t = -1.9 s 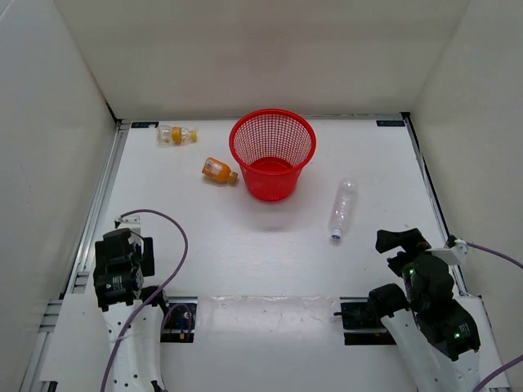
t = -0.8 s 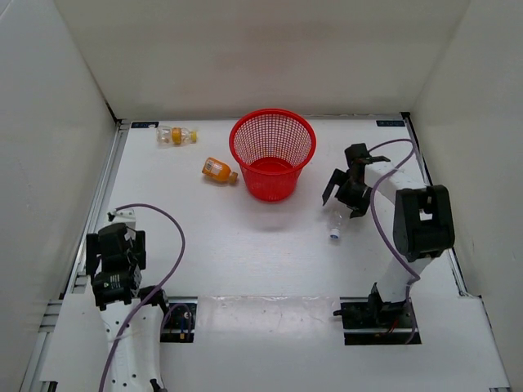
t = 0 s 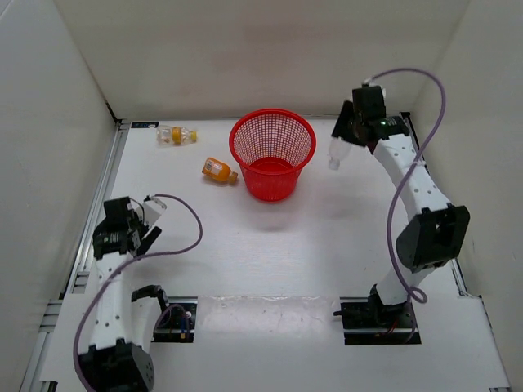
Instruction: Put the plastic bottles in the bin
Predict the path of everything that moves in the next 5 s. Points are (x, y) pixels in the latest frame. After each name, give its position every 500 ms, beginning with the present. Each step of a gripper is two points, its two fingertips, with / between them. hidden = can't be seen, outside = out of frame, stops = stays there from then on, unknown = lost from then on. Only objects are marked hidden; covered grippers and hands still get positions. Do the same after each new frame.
red mesh bin: (272, 154) (272, 154) (271, 154) (281, 150) (282, 149) (289, 148) stops
clear bottle with blue-white cap: (341, 144) (277, 117) (281, 158) (294, 158) (293, 159) (291, 164) (291, 164) (291, 164) (292, 161) (289, 161) (287, 160)
orange bottle: (219, 171) (219, 171) (219, 171) (222, 173) hidden hidden (199, 80) (278, 105) (280, 153) (284, 160) (289, 162)
robot's left gripper: (111, 228)/(135, 246) (162, 171)/(168, 197) (191, 157)/(185, 181) (212, 150)/(206, 173) (215, 169)/(212, 183) (198, 172)/(200, 189) (186, 110)/(200, 126) (285, 95)/(296, 113) (276, 124)/(293, 144) (195, 68)/(220, 88) (172, 123)/(182, 144)
robot's right gripper: (334, 133)/(349, 138) (266, 104)/(282, 103) (257, 131)/(282, 128) (285, 124)/(309, 125) (282, 131)/(306, 132) (288, 135)/(312, 136) (292, 129)/(317, 131) (337, 132)/(364, 142) (348, 134)/(376, 145) (340, 111)/(368, 120) (343, 81)/(369, 91)

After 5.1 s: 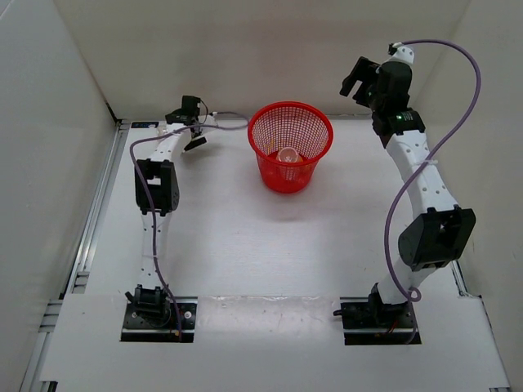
clear bottle with yellow cap and label: (176, 136) hidden hidden hidden hidden hidden hidden (293, 121) (297, 156) (298, 161) (298, 161)
robot's left gripper: (170, 124)/(179, 145) (167, 128)/(173, 150) (165, 121)/(171, 143) (174, 108)/(176, 129) (180, 111)/(180, 125) (172, 113)/(180, 127) (185, 69)/(200, 81) (282, 118)/(290, 133) (277, 97)/(292, 122) (147, 127)/(174, 142) (115, 236)/(145, 245)
robot's right gripper: (344, 81)/(370, 90) (340, 89)/(366, 98) (331, 72)/(358, 80) (329, 75)/(356, 83) (331, 72)/(359, 79) (329, 84)/(357, 91) (343, 99)/(371, 108) (349, 125)/(378, 134) (356, 124)/(385, 133) (352, 126)/(379, 139) (350, 166)/(370, 187)

